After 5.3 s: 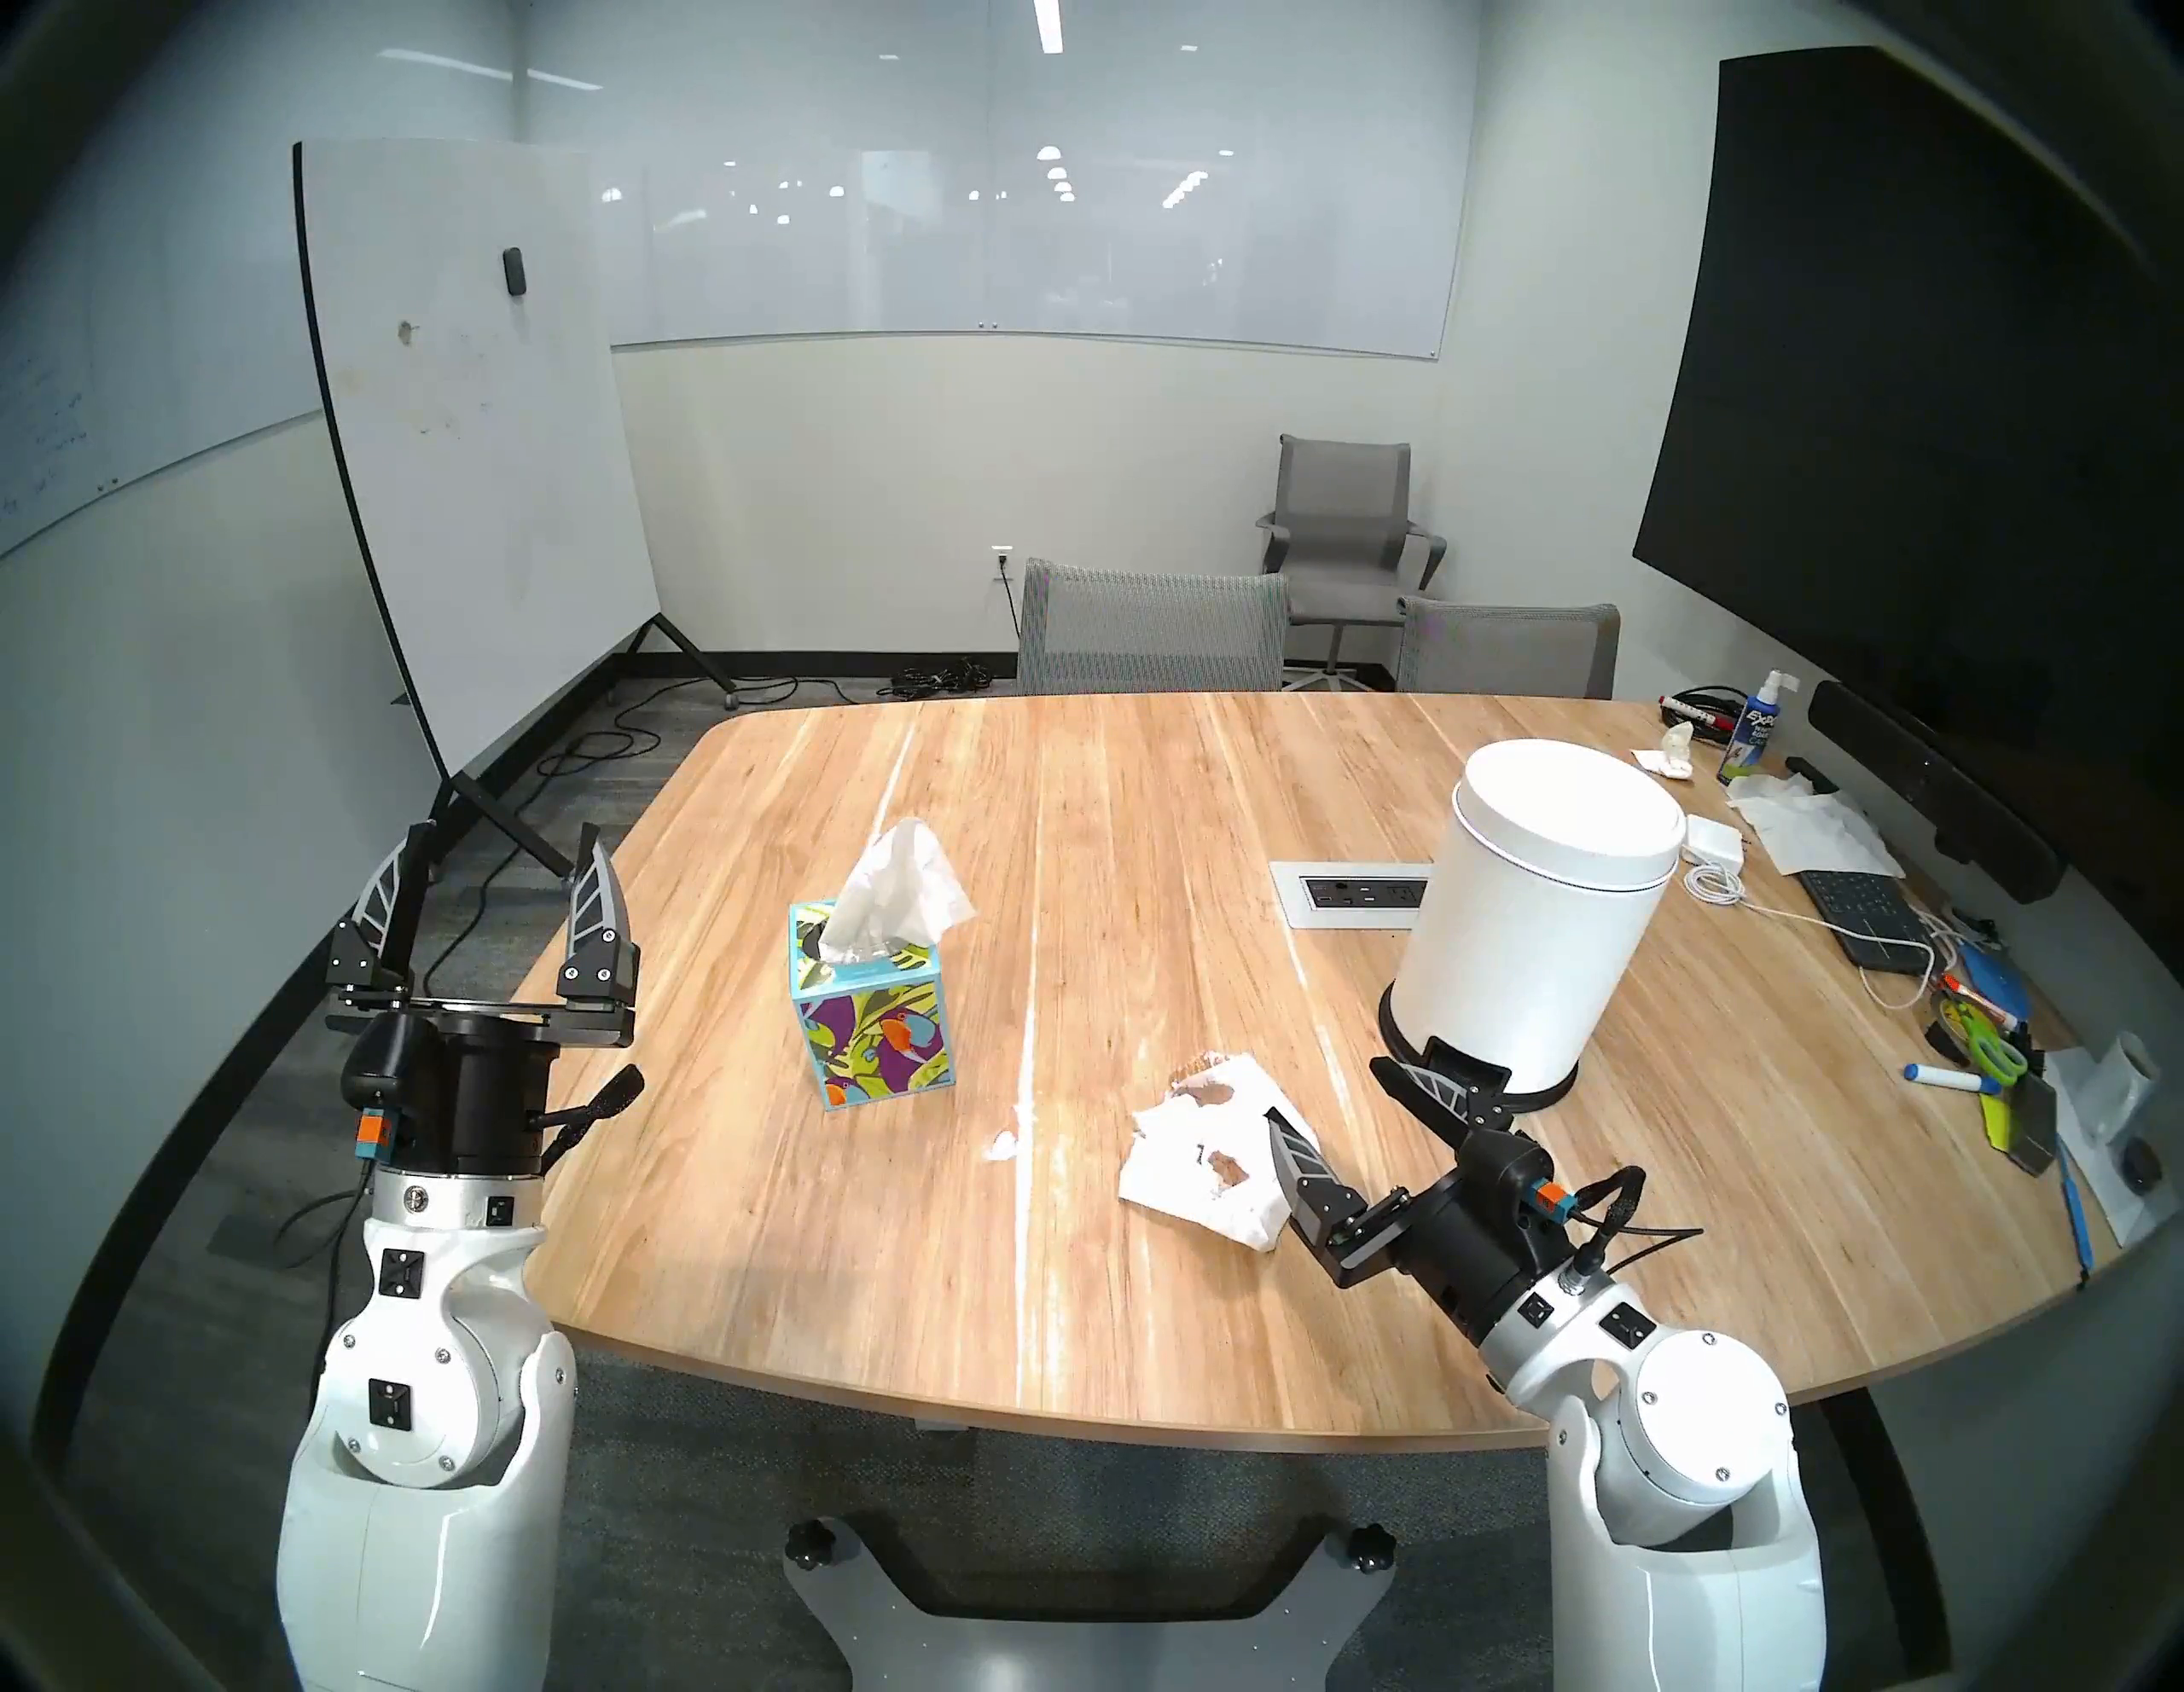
robot's right gripper: (1367, 1063)/(1272, 1111) (1414, 1153)/(1322, 1211) (1456, 1248)/(1447, 1254) (1491, 1274)/(1488, 1275) (1464, 1235)/(1460, 1236) (1479, 1213)/(1476, 1215) (1472, 1204)/(1468, 1205) (1453, 1165)/(1450, 1166) (1482, 1138)/(1479, 1138) (1468, 1133)/(1465, 1134) (1474, 1089)/(1471, 1090)

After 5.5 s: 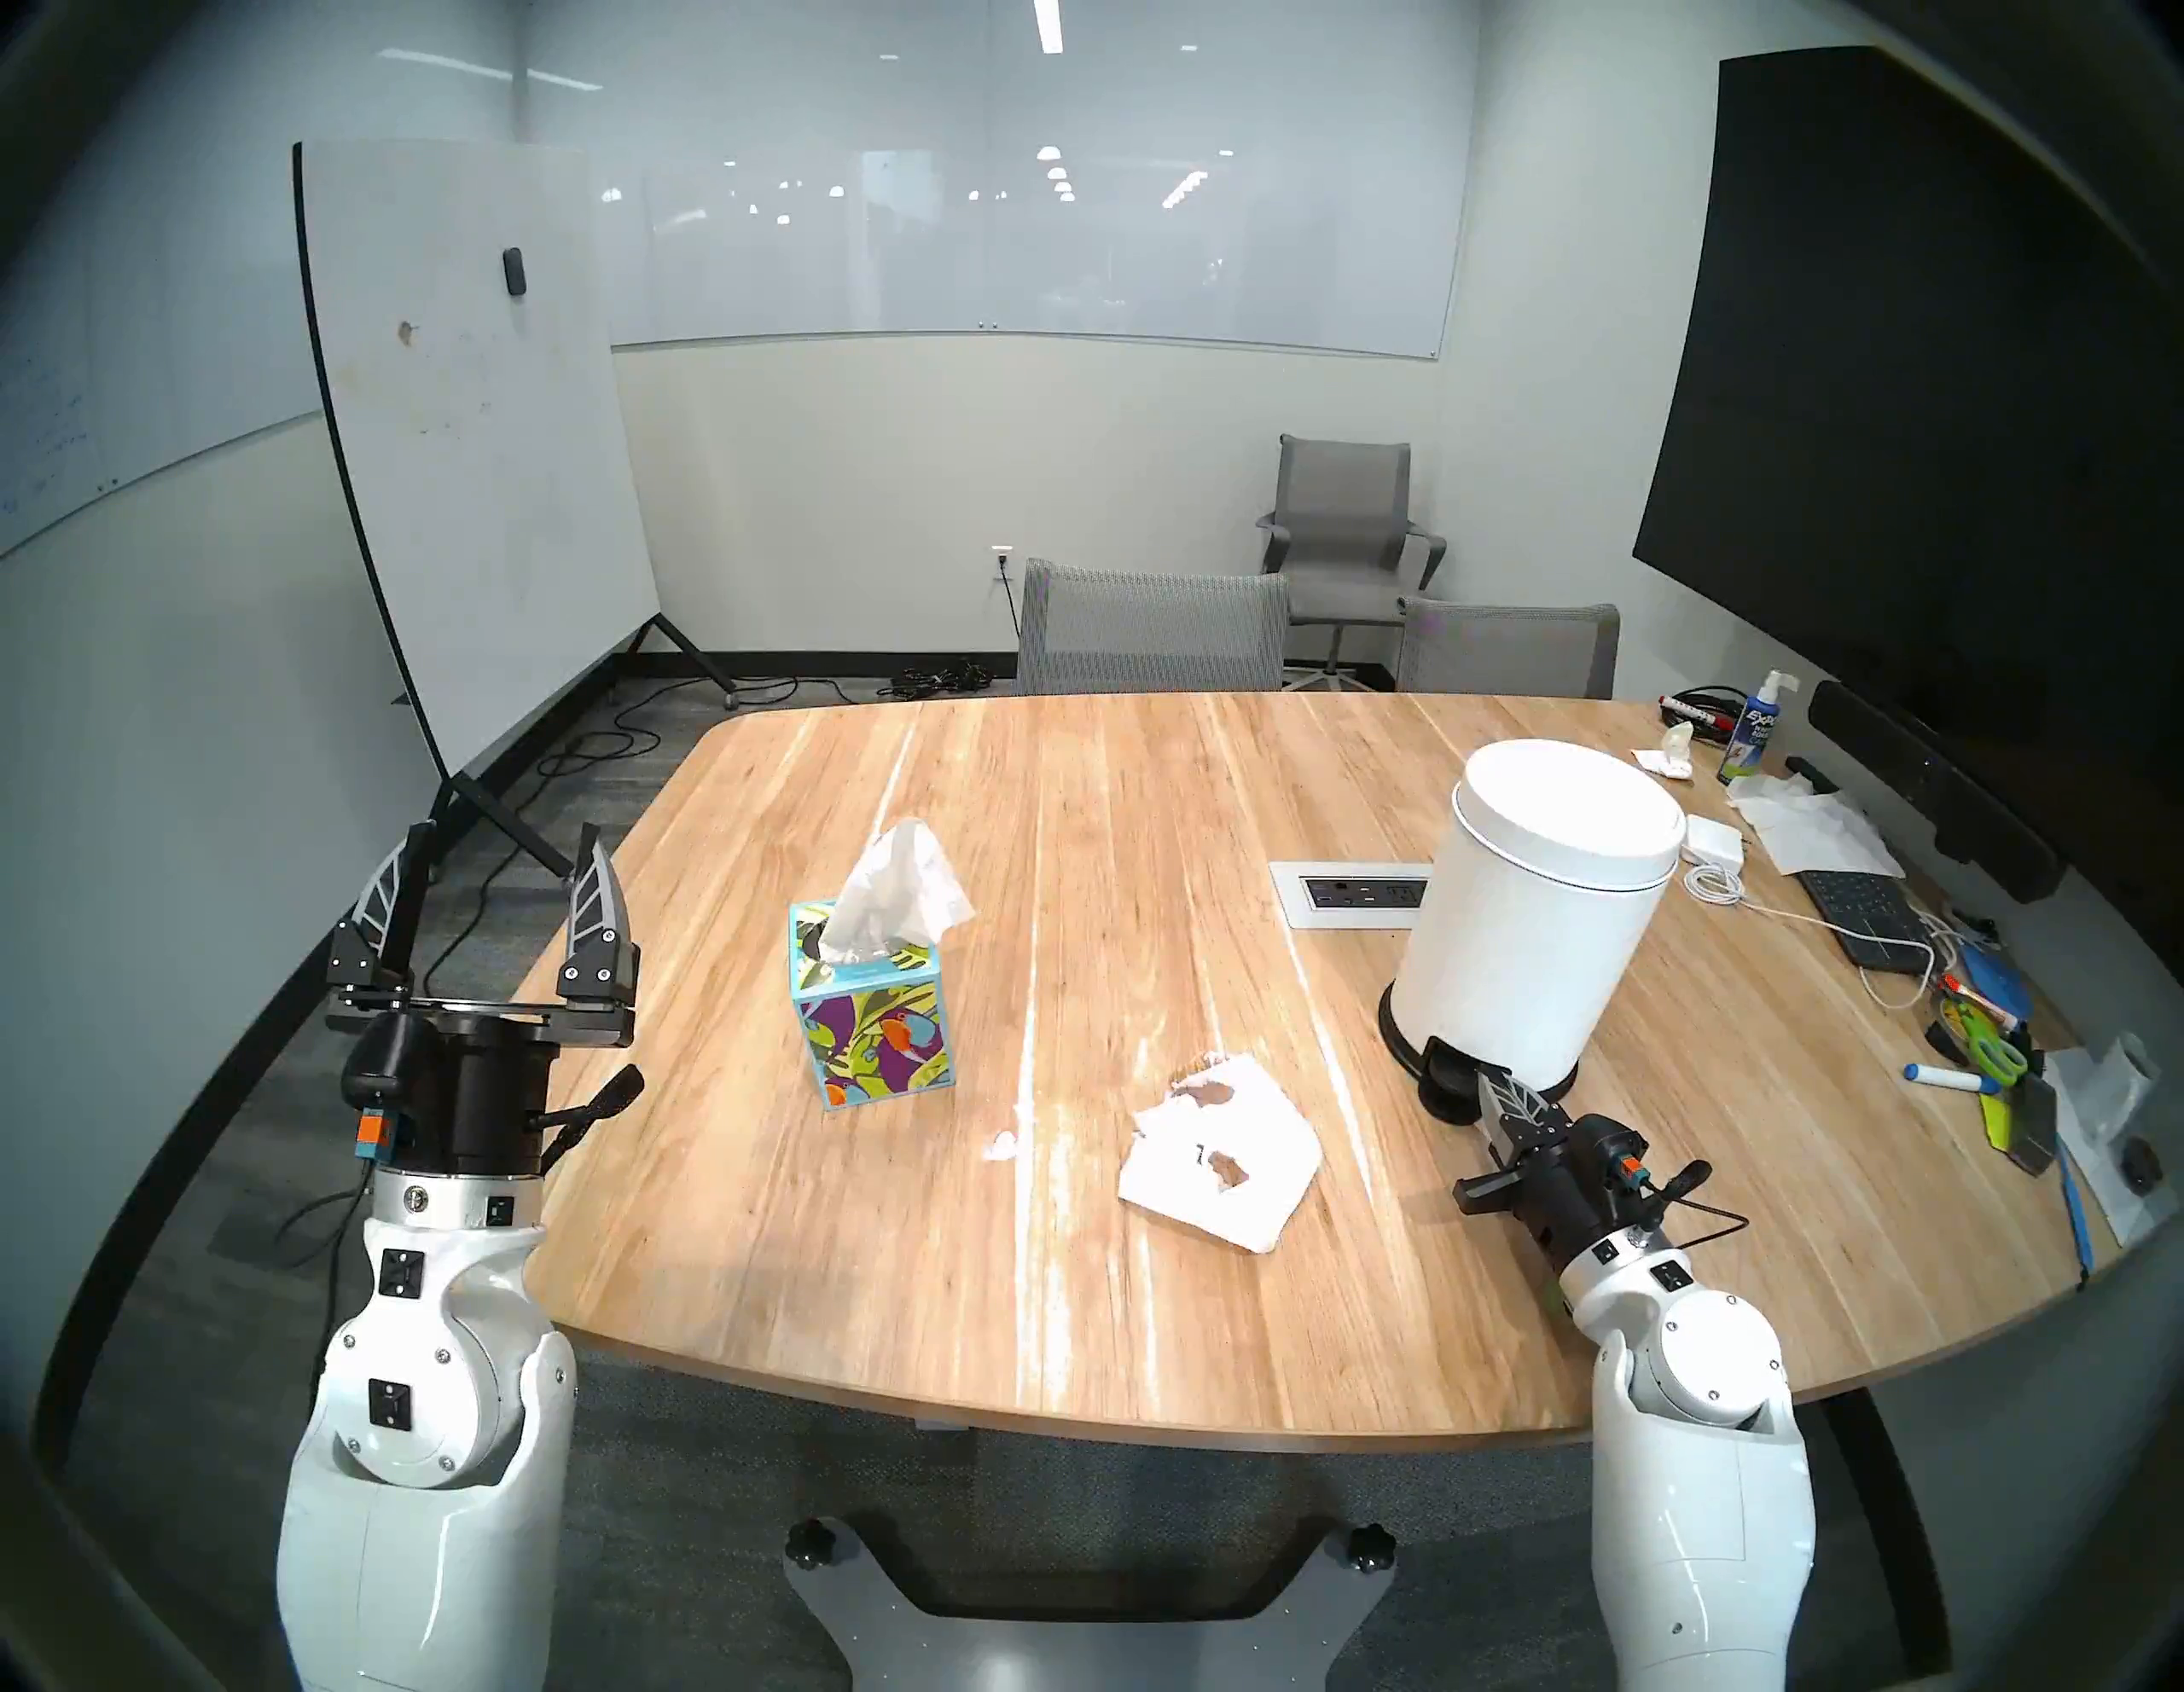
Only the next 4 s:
white pedal trash can: (1529, 925) (1529, 925) (1529, 925) (1529, 925) (1529, 925) (1529, 925) (1530, 920) (1538, 898) (1546, 877)

